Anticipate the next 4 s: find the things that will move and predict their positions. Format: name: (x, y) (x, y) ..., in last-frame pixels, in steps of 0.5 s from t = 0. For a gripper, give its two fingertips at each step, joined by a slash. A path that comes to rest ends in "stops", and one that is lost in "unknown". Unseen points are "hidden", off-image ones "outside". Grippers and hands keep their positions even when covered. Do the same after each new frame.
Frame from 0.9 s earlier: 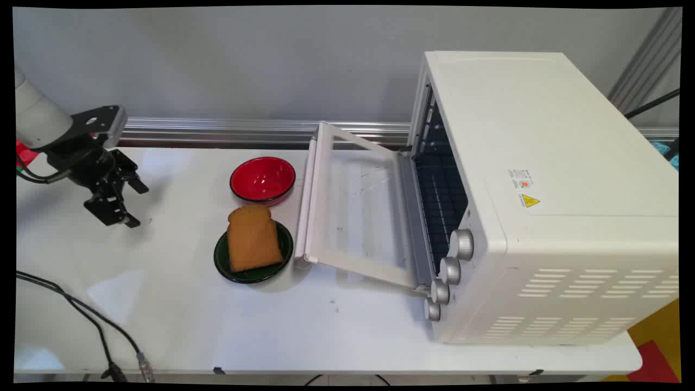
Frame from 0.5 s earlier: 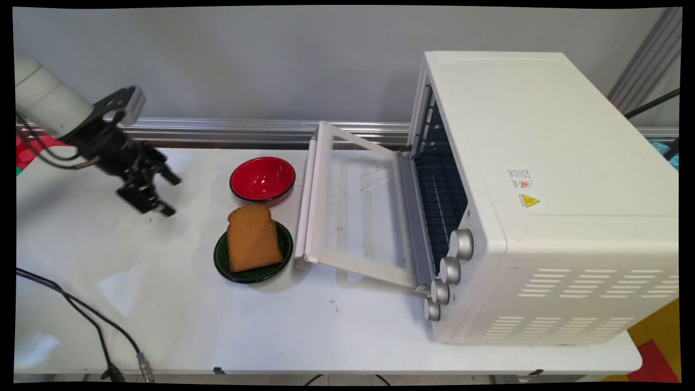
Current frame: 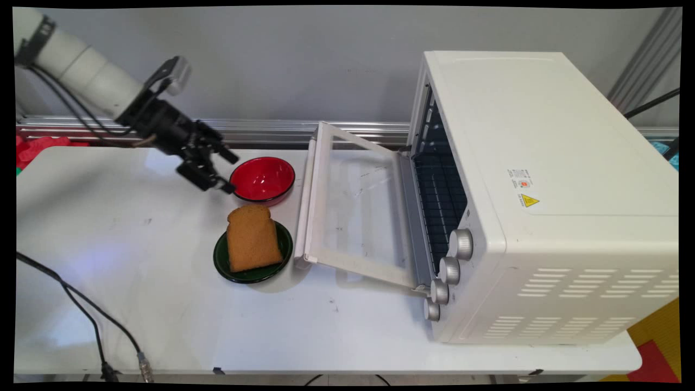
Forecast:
white-framed glass oven door: (357, 207) (357, 207) (357, 207) (357, 207) (357, 207) (358, 207) (362, 201) (376, 191) (390, 181)
black robot gripper: (231, 191)/(236, 160) (263, 196)/(269, 164) (276, 202)/(283, 171) (287, 202)/(293, 182) (296, 200)/(298, 195) (304, 206)/(305, 202) (316, 192)/(318, 187) (341, 173)/(342, 168) (365, 156)/(366, 152)

